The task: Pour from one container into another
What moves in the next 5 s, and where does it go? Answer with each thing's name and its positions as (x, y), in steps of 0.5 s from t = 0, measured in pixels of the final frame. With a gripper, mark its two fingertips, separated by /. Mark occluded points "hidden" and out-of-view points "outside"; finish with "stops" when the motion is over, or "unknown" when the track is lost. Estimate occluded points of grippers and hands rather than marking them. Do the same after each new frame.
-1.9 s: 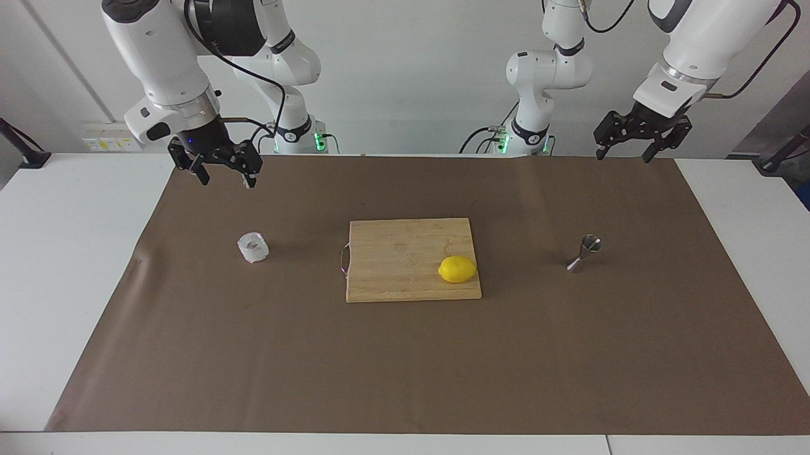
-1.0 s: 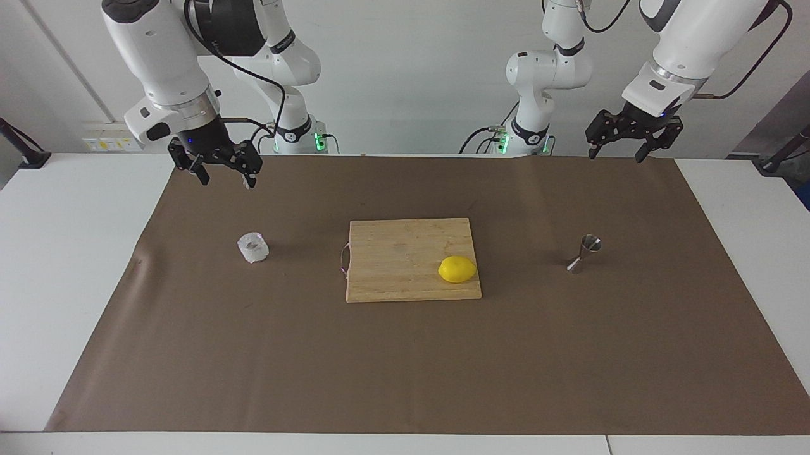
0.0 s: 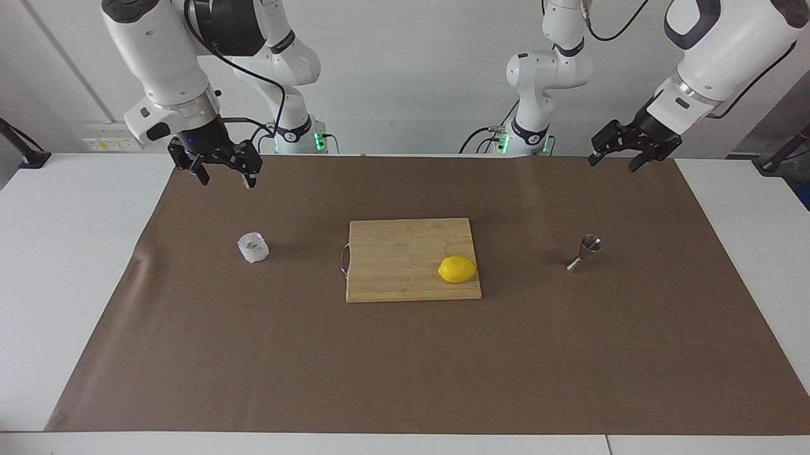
robot's left gripper: (594, 171)/(629, 176) (603, 199)/(622, 197) (605, 219)/(612, 200) (612, 235)/(611, 206) (617, 235)/(614, 206) (607, 236)/(606, 207) (600, 244)/(600, 215) (600, 257)/(599, 227) (594, 260)/(594, 230) stops

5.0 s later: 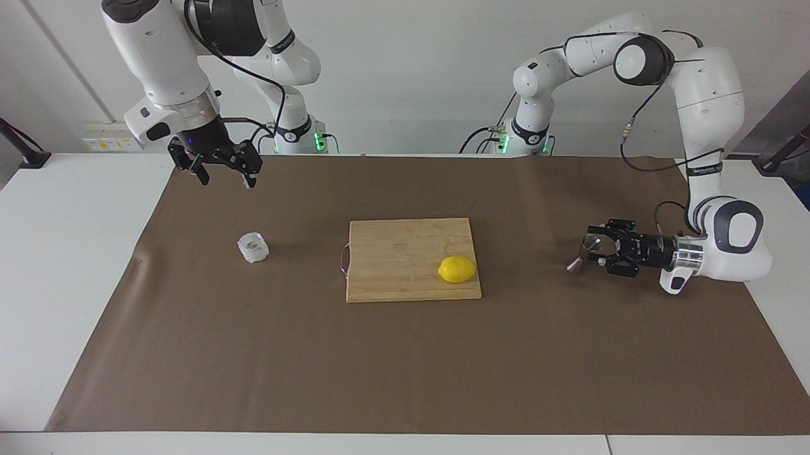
steel jigger: (583, 253) (583, 253) (583, 253) (579, 252) (575, 250) (536, 225) (470, 227) (413, 235) (393, 240) stops
robot's left gripper: (590, 257)/(590, 231) (589, 255)/(589, 232) (587, 252)/(587, 235) (586, 250)/(586, 234) (569, 230)/(570, 215) (503, 210)/(506, 195) (441, 226)/(442, 209) (399, 234)/(398, 217) (387, 239)/(385, 222) (390, 242)/(387, 225) (392, 245)/(388, 223)

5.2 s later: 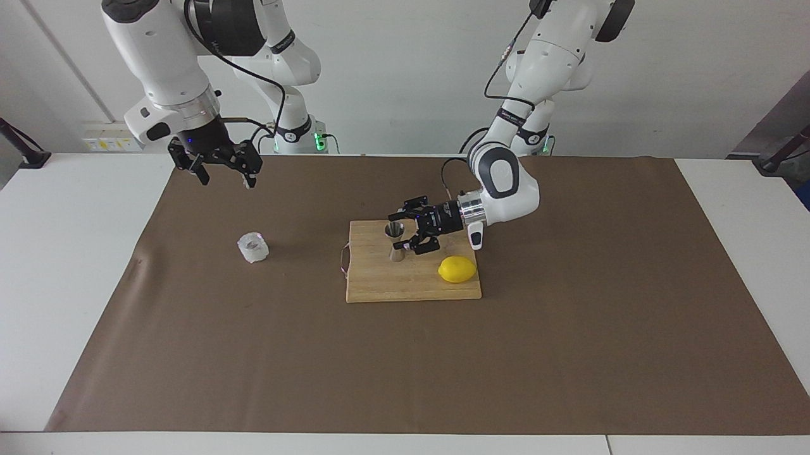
robot's left gripper: (397, 249)/(392, 221) (387, 229)/(387, 200) (410, 215)/(420, 193) (440, 200)/(465, 189) (495, 191)/(529, 193) (534, 160)/(574, 163) (578, 164)/(623, 167) (591, 166)/(635, 167) (595, 175)/(639, 178) (606, 171)/(651, 172) (605, 167)/(649, 168)

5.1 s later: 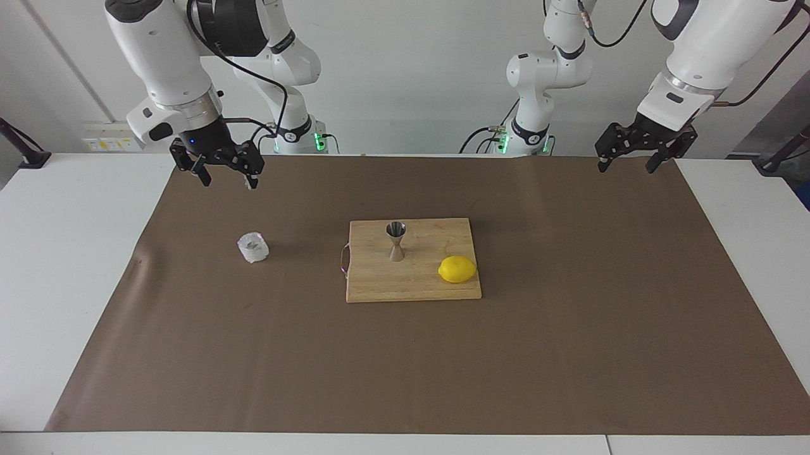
robot's right gripper: (211, 183)/(254, 185) (212, 184)/(255, 186) (204, 189)/(248, 183) (213, 220)/(247, 196) (220, 229)/(236, 199) (227, 239)/(236, 210) (243, 255)/(246, 229) (255, 262)/(258, 236) (263, 259)/(265, 246) (268, 259)/(269, 247) (281, 245)/(283, 231)

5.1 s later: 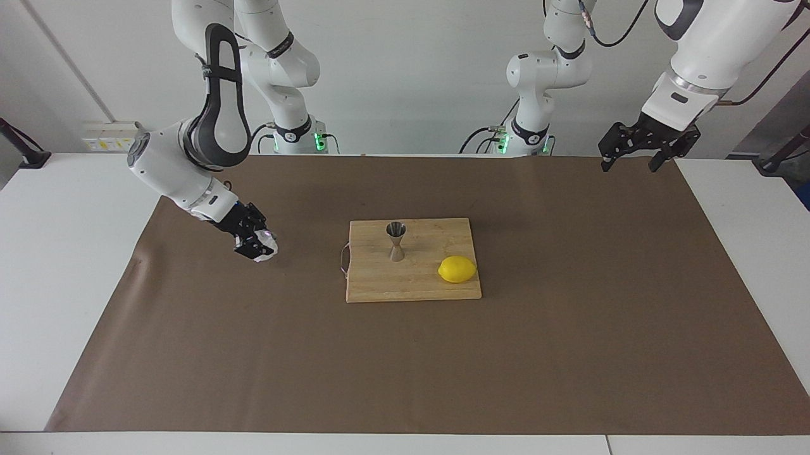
small translucent white cup: (262, 246) (319, 218) (337, 217) (364, 221) (376, 224) (376, 226) (375, 226) (373, 228) (378, 227) stops
robot's right gripper: (286, 243)/(287, 229) (327, 230)/(330, 215) (355, 230)/(358, 216) (381, 236)/(381, 222) (393, 234)/(389, 221) (389, 238)/(383, 225) stops

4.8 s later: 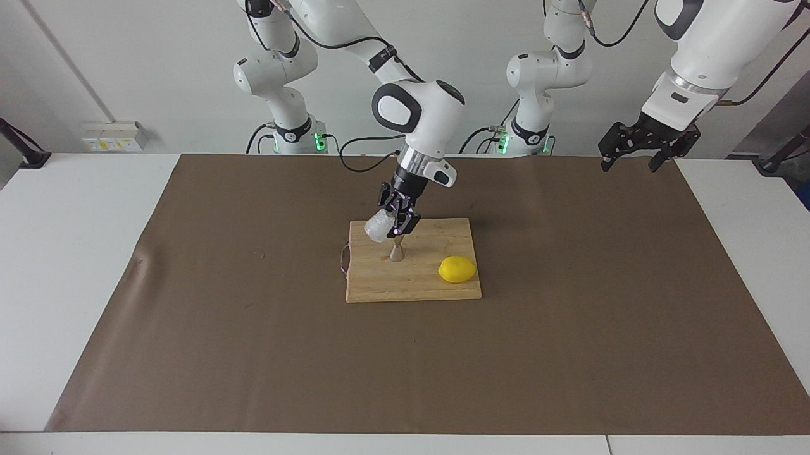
small translucent white cup: (381, 225) (381, 225) (380, 226) (378, 220) (376, 218) (360, 221) (341, 224) (318, 224) (283, 226) (263, 227) (262, 226)
robot's right gripper: (391, 239)/(383, 228) (390, 239)/(382, 228) (390, 239)/(382, 228) (390, 233)/(383, 222) (388, 231)/(383, 220) (373, 235)/(370, 222) (353, 236)/(351, 222) (329, 235)/(329, 220) (288, 240)/(289, 224) (271, 240)/(273, 224) (269, 239)/(272, 224)

